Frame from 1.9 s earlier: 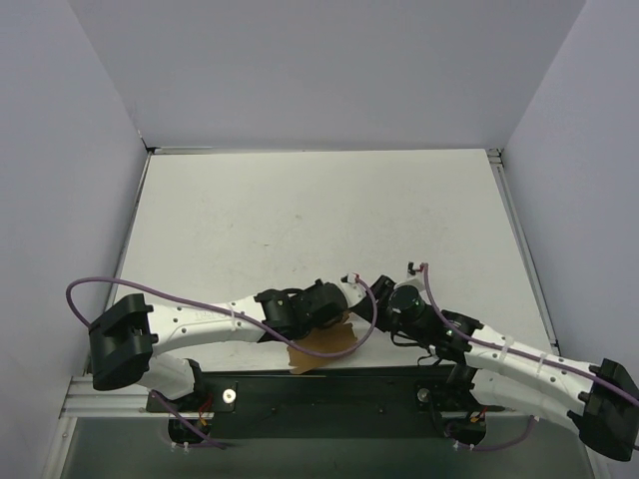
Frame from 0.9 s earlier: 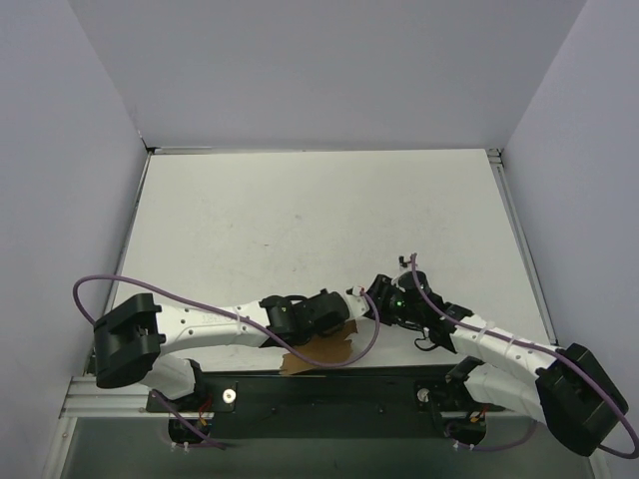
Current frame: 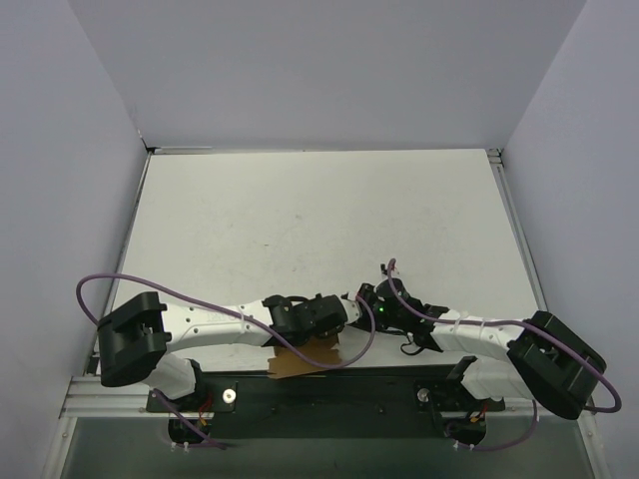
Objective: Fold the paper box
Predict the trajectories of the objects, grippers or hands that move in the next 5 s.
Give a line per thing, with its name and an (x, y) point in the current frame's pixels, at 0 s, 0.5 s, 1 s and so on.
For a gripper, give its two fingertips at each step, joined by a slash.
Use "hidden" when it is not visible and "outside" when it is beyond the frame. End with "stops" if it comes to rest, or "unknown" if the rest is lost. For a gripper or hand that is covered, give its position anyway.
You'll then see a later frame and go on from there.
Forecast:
robot's right gripper: (336, 318)/(342, 320) (325, 318)/(330, 321) (322, 316)/(330, 319) (321, 316)/(329, 319) (321, 319)/(330, 321) (320, 320)/(329, 321) (319, 326)/(331, 324) (320, 329)/(329, 326) (322, 326)/(327, 324) (324, 322)/(331, 321) (325, 322)/(333, 320)

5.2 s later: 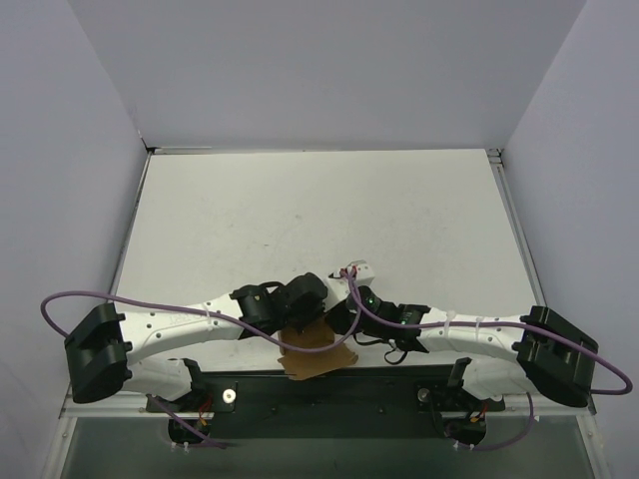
brown paper box: (312, 345) (316, 341) (318, 340) (322, 343) (324, 341) (324, 336) (327, 338) (328, 338) (328, 337) (327, 339) (317, 321)
robot's left gripper: (310, 309)/(310, 309) (312, 303)/(312, 303) (313, 300)/(313, 300) (317, 303)/(317, 303) (321, 312)/(321, 312) (316, 302)/(316, 302) (319, 301)/(319, 301) (320, 300)/(320, 300) (320, 299)/(320, 299) (317, 305)/(317, 305) (307, 298)/(307, 298)
robot's right gripper: (327, 320)/(331, 319) (332, 308)/(337, 307) (336, 299)/(342, 300) (339, 302)/(357, 304) (343, 319)/(363, 316) (340, 325)/(362, 318) (340, 321)/(357, 316) (345, 316)/(352, 314) (346, 313)/(352, 311) (344, 312)/(369, 308) (354, 310)/(380, 308)

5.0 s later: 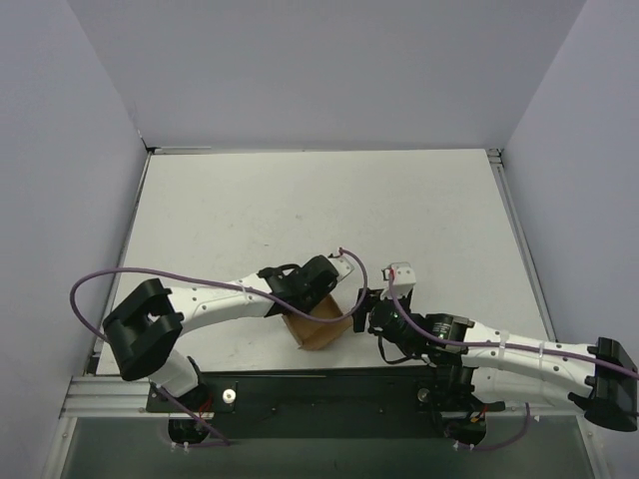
brown paper box: (318, 321) (317, 318) (315, 317) (318, 316) (332, 301) (343, 289) (341, 301) (335, 292) (333, 289) (329, 286) (322, 282)
robot's left gripper: (307, 298)/(307, 298) (308, 302)/(308, 302) (308, 302)/(308, 302) (307, 300)/(308, 300) (296, 266)/(317, 284) (298, 259)/(318, 283) (306, 267)/(321, 291) (305, 265)/(321, 291) (293, 253)/(315, 273) (279, 238)/(303, 249) (260, 242)/(283, 252)
robot's right gripper: (354, 310)/(381, 308) (351, 305)/(376, 314) (339, 306)/(363, 321) (342, 311)/(347, 314) (354, 300)/(358, 302) (362, 277)/(366, 276) (346, 282)/(349, 278) (334, 274)/(345, 258) (346, 259)/(368, 246) (361, 296)/(376, 292) (353, 287)/(356, 285)

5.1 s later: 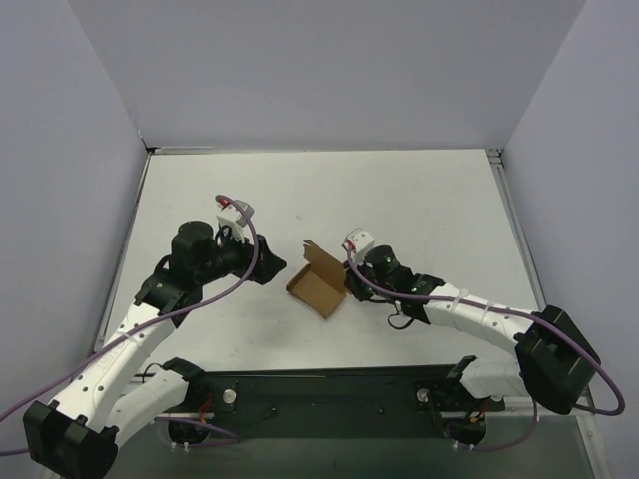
brown paper box: (321, 280) (315, 289) (315, 295) (316, 294) (323, 293) (328, 292) (331, 291) (336, 292) (338, 293) (334, 289) (332, 284)
robot's left gripper: (262, 252)/(285, 262) (271, 259)/(291, 269) (277, 260)/(296, 272) (288, 266)/(295, 271) (295, 271)/(297, 272) (302, 272)/(302, 272) (306, 271)/(306, 271) (309, 276)/(309, 276) (309, 277)/(309, 277) (307, 275)/(307, 275) (308, 257)/(308, 257)
robot's right gripper: (347, 283)/(350, 281) (338, 285)/(340, 282) (340, 289)/(342, 286) (342, 287)/(343, 285) (347, 282)/(349, 279) (351, 279)/(353, 276) (347, 281)/(356, 271) (356, 282)/(370, 272) (358, 275)/(373, 265) (360, 277)/(362, 275) (357, 268)/(360, 266)

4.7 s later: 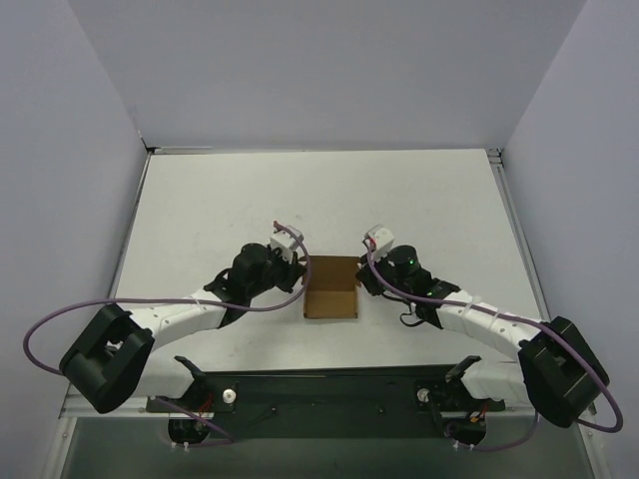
brown paper box: (332, 287) (332, 284) (333, 283) (334, 283) (337, 286) (340, 290) (347, 291) (348, 289) (350, 287) stops
robot's left gripper: (306, 268)/(306, 268) (312, 256)/(312, 256) (313, 262)/(313, 262) (321, 267)/(321, 267) (321, 273)/(321, 273) (324, 275)/(324, 275) (332, 276)/(332, 276) (331, 271)/(331, 271) (336, 270)/(336, 270) stops
robot's right gripper: (356, 276)/(359, 274) (360, 263)/(363, 262) (360, 268)/(364, 267) (366, 273)/(370, 273) (366, 274)/(370, 274) (368, 276)/(372, 277) (376, 279)/(380, 279) (374, 281)/(378, 281) (378, 282)/(382, 282) stops

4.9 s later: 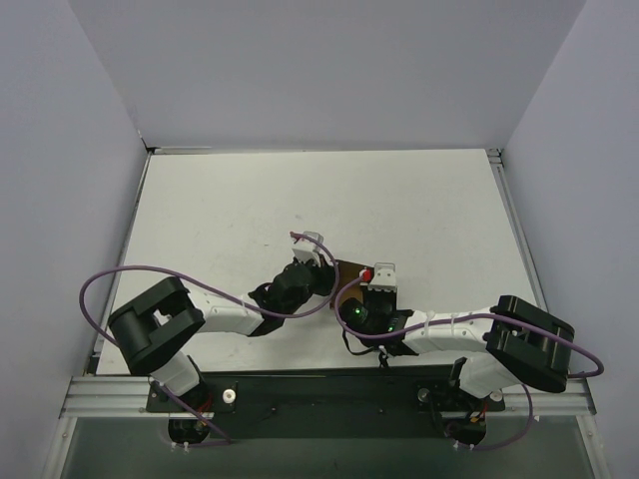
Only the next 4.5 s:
brown paper box: (352, 286) (355, 289) (352, 298) (346, 296) (340, 296) (338, 296) (338, 293) stops
robot's left gripper: (340, 269)/(340, 269) (343, 274)/(343, 274) (337, 282)/(337, 282) (319, 269)/(319, 269) (314, 277)/(314, 277) (313, 276)/(313, 276) (313, 271)/(313, 271) (322, 256)/(322, 256) (320, 276)/(320, 276) (322, 275)/(322, 275)
robot's right gripper: (381, 282)/(385, 283) (384, 283)/(388, 283) (382, 287)/(386, 287) (367, 279)/(392, 279) (369, 280)/(390, 273) (363, 288)/(374, 282) (363, 287)/(366, 286) (362, 282)/(366, 281) stops

